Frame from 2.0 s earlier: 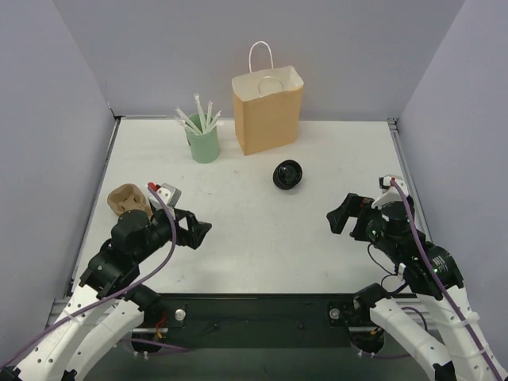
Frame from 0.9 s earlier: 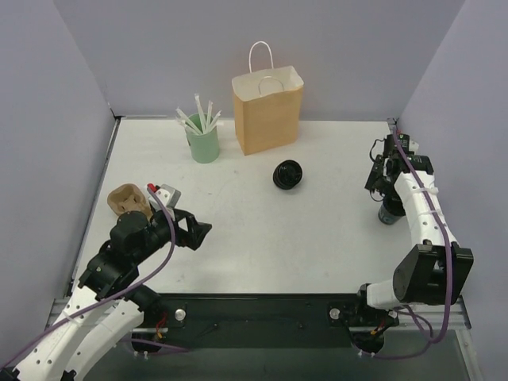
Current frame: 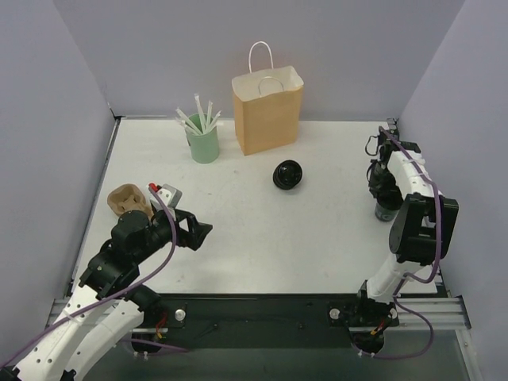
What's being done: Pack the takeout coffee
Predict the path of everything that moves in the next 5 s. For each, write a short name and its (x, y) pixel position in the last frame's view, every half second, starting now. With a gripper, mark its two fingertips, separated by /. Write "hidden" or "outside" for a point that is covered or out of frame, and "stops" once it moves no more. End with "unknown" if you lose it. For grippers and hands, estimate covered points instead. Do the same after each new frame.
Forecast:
dark translucent coffee cup: (389, 203) (321, 200) (372, 204) (376, 202) (379, 203) stops
stack of dark cups: (387, 206) (321, 202) (371, 206) (374, 204) (377, 205) stops
robot's right gripper: (375, 196)/(376, 196) (307, 200)/(307, 200) (360, 200)/(361, 200) (359, 196)/(363, 197) (366, 195)/(368, 196) (366, 195)/(369, 195) stops

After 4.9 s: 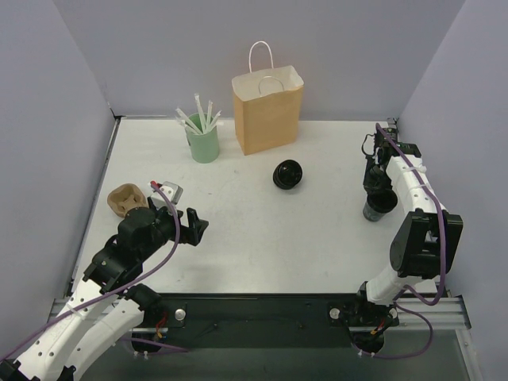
dark translucent coffee cup: (381, 203) (381, 203) (384, 200) (379, 191) (340, 192) (329, 191) (327, 190) (325, 189) (316, 192) (297, 200) (280, 214)
robot's left gripper: (183, 213)/(208, 222) (183, 213)/(208, 222) (183, 213)/(208, 222) (183, 213)/(208, 222) (173, 210)/(200, 217) (172, 210)/(199, 216) (173, 210)/(200, 217) (173, 210)/(200, 217) (174, 210)/(200, 217) (171, 210)/(198, 216) (161, 210)/(189, 213)
robot's right gripper: (369, 192)/(369, 192) (370, 192)/(370, 192) (375, 188)/(375, 188) (382, 175)/(382, 175) (357, 169)/(357, 169) (328, 191)/(341, 194) (318, 179)/(330, 182) (316, 180)/(329, 182) (312, 187)/(318, 187) (286, 199)/(286, 199) (249, 234)/(250, 234)

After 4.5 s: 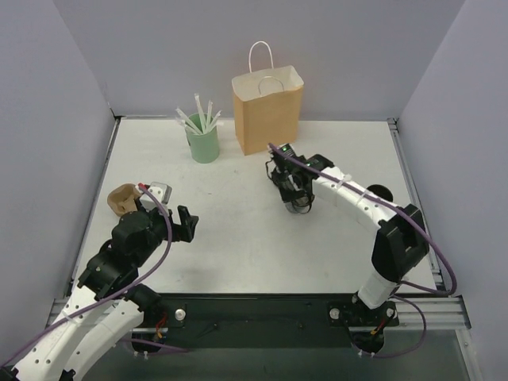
dark translucent coffee cup: (298, 199) (280, 214) (263, 228) (260, 231) stops
black cup lid: (289, 172) (289, 172) (289, 172) (289, 172) (289, 172) (289, 172) (288, 172) (277, 183) (255, 206) (233, 228) (232, 223)
robot's left gripper: (171, 210)/(198, 216) (161, 210)/(189, 213) (158, 209)/(186, 212) (161, 209)/(189, 213) (165, 210)/(192, 215) (165, 210)/(193, 215) (166, 210)/(194, 215) (179, 215)/(203, 222) (197, 217)/(212, 228) (207, 220)/(216, 236) (217, 220)/(221, 235)
robot's right gripper: (285, 199)/(286, 199) (249, 234)/(250, 234) (247, 226)/(255, 222) (285, 174)/(297, 173) (272, 170)/(282, 170) (275, 170)/(278, 170) (277, 168)/(279, 168) (257, 194)/(259, 193) (237, 235)/(236, 235) (237, 232)/(236, 232) (235, 228)/(235, 228)

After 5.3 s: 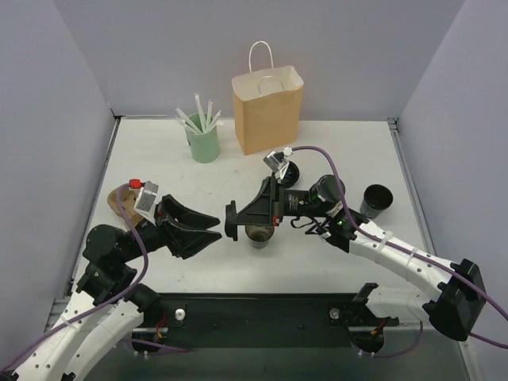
black cup lid: (231, 221) (230, 218) (228, 215) (224, 207) (242, 218) (260, 228) stops
robot's left gripper: (220, 218)/(222, 231) (226, 217)/(227, 226) (228, 220)/(228, 220) (227, 208)/(227, 208) (256, 219)/(256, 219) (267, 225)/(267, 225) (269, 230)/(269, 230) (269, 227)/(269, 227) (267, 228)/(267, 228) (265, 230)/(268, 232) (269, 230)/(273, 232)
robot's right gripper: (232, 223)/(231, 223) (228, 220)/(228, 220) (231, 216)/(230, 217) (273, 237)/(290, 233) (300, 249)/(323, 244) (304, 251)/(328, 246) (305, 250)/(329, 245) stops

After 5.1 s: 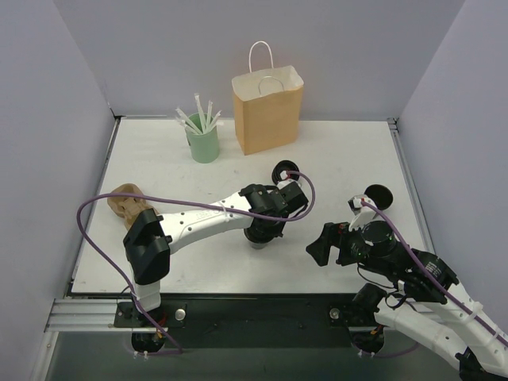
robot's left gripper: (269, 230)/(273, 232) (267, 229)/(271, 230) (267, 230)/(271, 231) (266, 231)/(271, 233) (263, 223)/(275, 228) (232, 216)/(245, 219) (246, 220)/(257, 223) (247, 221)/(255, 223) (240, 217)/(250, 220) (232, 219)/(244, 221) (231, 217)/(243, 219)
robot's right gripper: (306, 248)/(331, 243) (306, 248)/(331, 243) (306, 248)/(331, 243) (306, 248)/(331, 243) (303, 246)/(328, 241) (276, 227)/(299, 227) (265, 225)/(283, 226) (263, 224)/(272, 225) (263, 224)/(269, 224) (262, 222)/(267, 223) (260, 221)/(265, 221)

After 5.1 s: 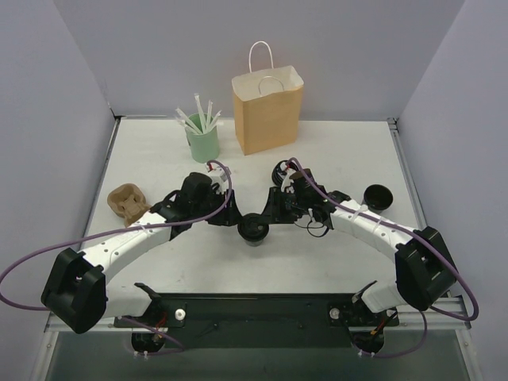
robot's left gripper: (231, 217)/(243, 219) (232, 219)/(244, 221) (234, 218)/(245, 220) (234, 219)/(244, 220) (234, 219)/(244, 221) (234, 218)/(244, 220) (234, 218)/(244, 220) (234, 216)/(244, 217) (223, 208)/(237, 208) (212, 211)/(232, 210) (212, 217)/(231, 216)
robot's right gripper: (260, 221)/(265, 221) (257, 220)/(264, 220) (257, 219)/(262, 219) (257, 218)/(265, 218) (259, 218)/(268, 218) (264, 218)/(267, 218) (263, 221)/(266, 221) (264, 221)/(265, 221) (262, 213)/(262, 213) stops

